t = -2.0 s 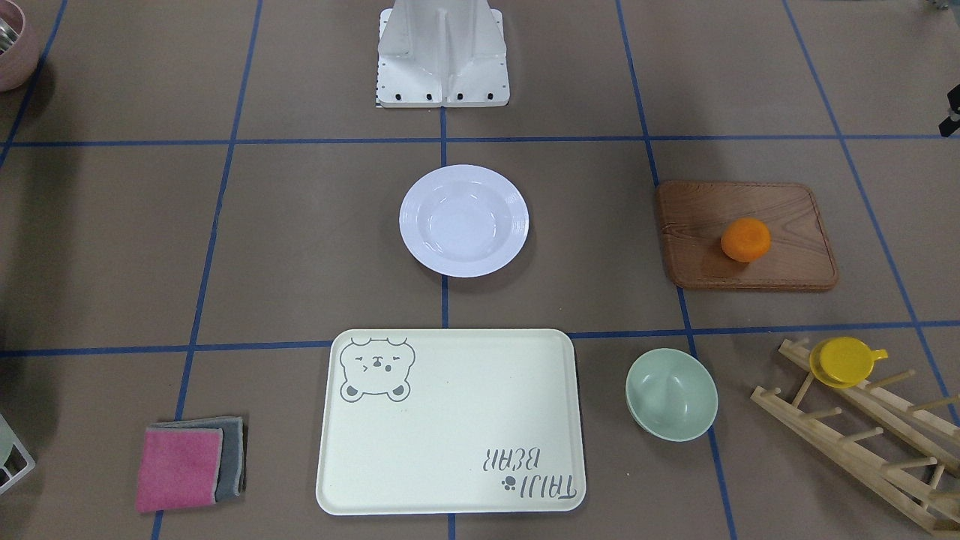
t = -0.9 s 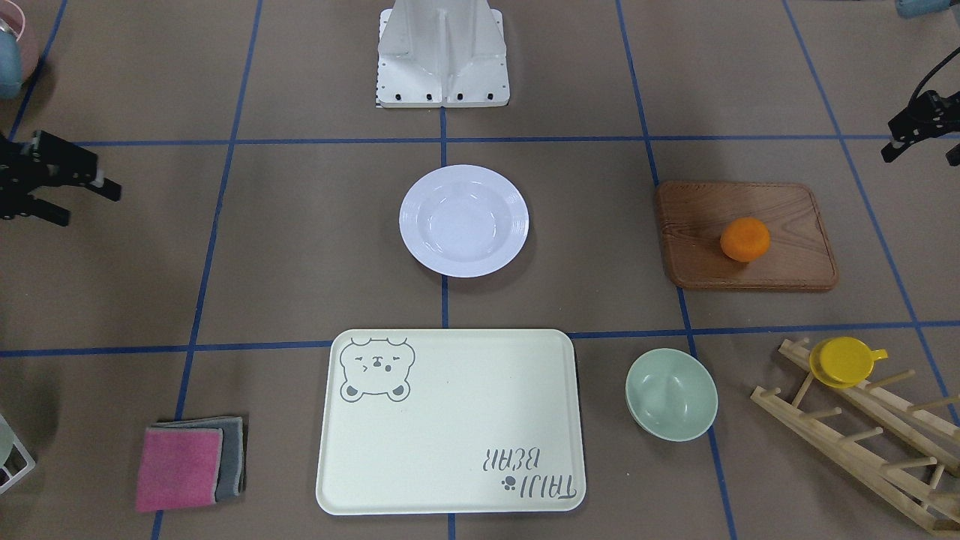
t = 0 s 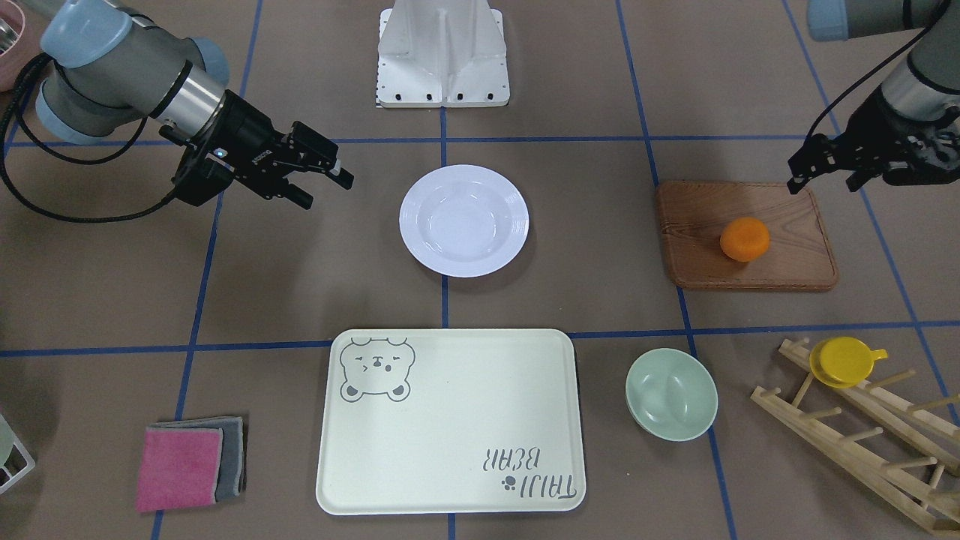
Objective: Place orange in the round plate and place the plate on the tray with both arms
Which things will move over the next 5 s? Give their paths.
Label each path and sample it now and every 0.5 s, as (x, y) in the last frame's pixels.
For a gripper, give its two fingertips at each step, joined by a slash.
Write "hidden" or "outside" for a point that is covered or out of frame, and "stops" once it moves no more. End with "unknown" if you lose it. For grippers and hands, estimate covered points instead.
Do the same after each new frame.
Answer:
orange: (746, 240) (746, 240) (746, 240) (746, 240) (732, 239) (709, 238) (649, 229) (563, 216) (492, 209) (462, 215) (451, 218)
robot's left gripper: (824, 197)/(771, 200) (796, 232)/(746, 235) (782, 241)/(733, 245) (770, 241)/(722, 245) (762, 239)/(718, 243) (730, 235)/(693, 238) (632, 229)/(593, 236) (545, 209)/(507, 215) (522, 203)/(481, 210) (530, 205)/(482, 213) (536, 208)/(487, 216)
robot's right gripper: (359, 182)/(322, 201) (385, 168)/(349, 190) (395, 166)/(358, 188) (395, 166)/(358, 188) (395, 167)/(358, 189) (394, 176)/(357, 199) (402, 198)/(368, 220) (419, 192)/(385, 213) (416, 190)/(382, 209) (419, 194)/(385, 211) (424, 192)/(390, 207)

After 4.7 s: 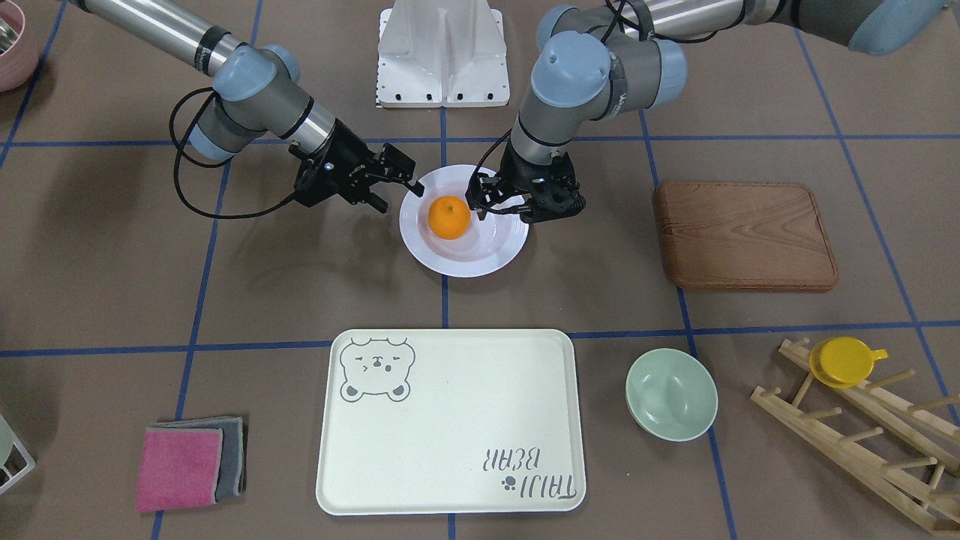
orange: (449, 218) (453, 219) (458, 220) (465, 221) (483, 227) (502, 233) (501, 284) (485, 370) (477, 391) (470, 401) (463, 411)
white round plate: (463, 220) (468, 222) (473, 223) (478, 224) (482, 224) (486, 225) (480, 270) (468, 350) (463, 371) (459, 382) (454, 393)
robot's left gripper: (533, 207)/(485, 215) (539, 208)/(491, 216) (544, 208)/(496, 217) (547, 210)/(499, 217) (567, 208)/(517, 212) (606, 209)/(555, 209) (659, 222)/(605, 219) (727, 240)/(670, 233) (739, 244)/(682, 237) stops
robot's right gripper: (420, 194)/(386, 210) (432, 191)/(398, 207) (440, 193)/(410, 207) (435, 200)/(420, 208) (430, 204)/(428, 204) (436, 199)/(435, 200) (431, 216)/(430, 217) (423, 299)/(422, 299) (431, 335)/(430, 335) (431, 341)/(429, 341) (429, 325)/(401, 325)

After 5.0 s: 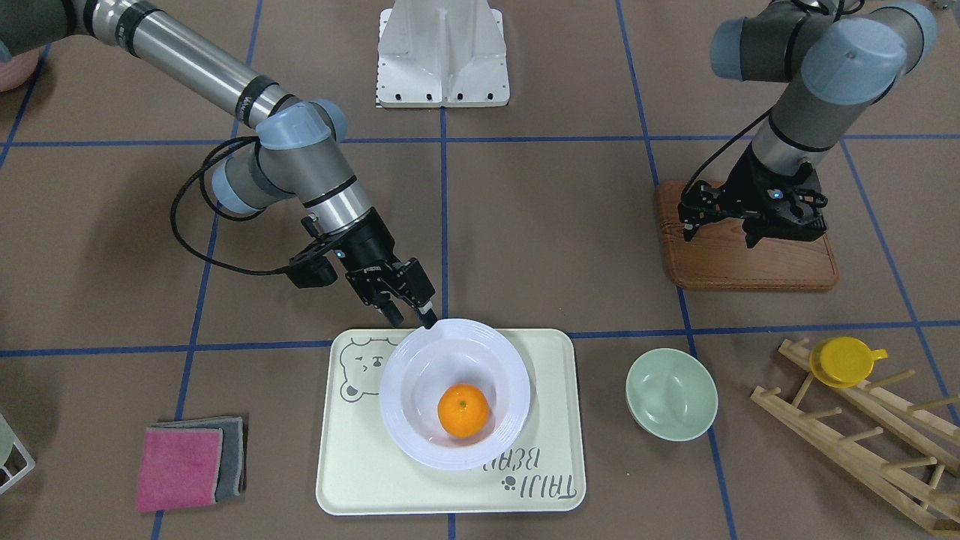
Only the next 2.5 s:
robot's left gripper: (745, 243)/(689, 236) (784, 247)/(725, 239) (926, 247)/(859, 234) outside/(925, 222) outside/(927, 209) outside/(928, 205)
robot's right gripper: (429, 325)/(401, 325) (334, 280)/(280, 291) (204, 287)/(136, 306) (12, 264)/outside outside outside

